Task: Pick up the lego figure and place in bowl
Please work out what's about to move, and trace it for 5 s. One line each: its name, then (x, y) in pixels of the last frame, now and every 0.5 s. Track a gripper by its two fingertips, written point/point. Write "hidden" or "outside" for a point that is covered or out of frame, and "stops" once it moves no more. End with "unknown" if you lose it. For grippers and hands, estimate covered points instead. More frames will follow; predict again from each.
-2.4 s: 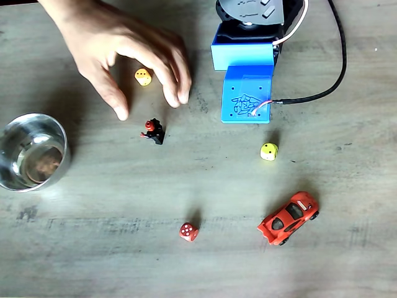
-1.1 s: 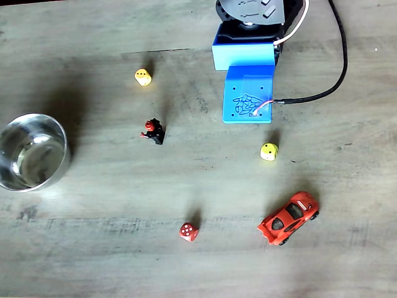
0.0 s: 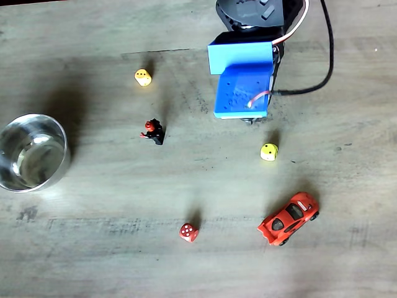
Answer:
black robot gripper: (247, 122)/(252, 123) (192, 126)/(197, 127) (136, 114)/(141, 114) (130, 123)/(135, 123) (124, 132)/(130, 132) (126, 116)/(131, 117) (131, 96)/(137, 97) (127, 99)/(132, 100) (116, 112)/(122, 113) (121, 118)/(133, 120) (123, 122)/(149, 126)

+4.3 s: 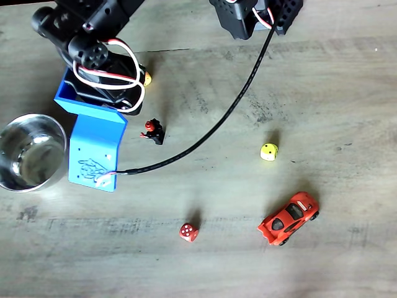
black robot gripper: (120, 116)/(127, 117) (122, 120)/(143, 123) (124, 125)/(158, 129) (128, 128)/(169, 132) (131, 129)/(172, 133) (133, 129)/(173, 133) (132, 128)/(171, 132) (128, 129)/(165, 136) (126, 135)/(162, 144) (131, 135)/(167, 143) (137, 133)/(174, 140)

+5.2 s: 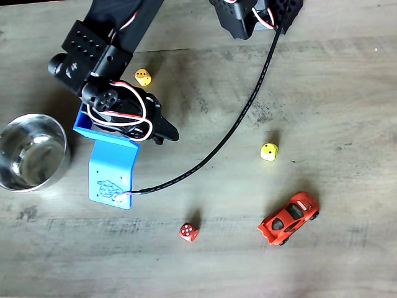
black and red lego figure: (153, 132) (153, 132) (153, 132) (153, 131) (151, 130) (133, 128) (95, 128) (58, 139) (37, 146) stops
black robot gripper: (139, 132)/(177, 139) (139, 132)/(177, 139) (139, 132)/(177, 139) (139, 132)/(166, 137) (139, 132)/(157, 135) (125, 132)/(138, 134) (89, 130)/(102, 133) (53, 143)/(67, 143) (32, 150)/(47, 149) (32, 150)/(50, 155) (32, 150)/(53, 160)

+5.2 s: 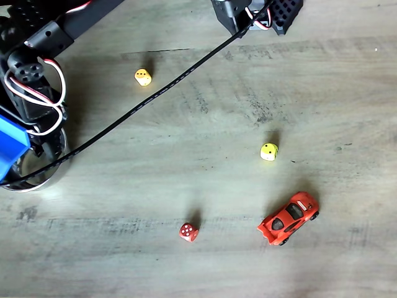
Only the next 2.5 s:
black and red lego figure: (37, 147) (37, 147) (37, 147) (43, 152) (50, 160) (56, 167)
steel bowl: (33, 153) (38, 155) (44, 158) stops
black robot gripper: (32, 150)/(53, 160) (32, 150)/(60, 164) (32, 150)/(66, 167) (31, 149)/(66, 166) (29, 148)/(64, 164) (28, 147)/(61, 162)

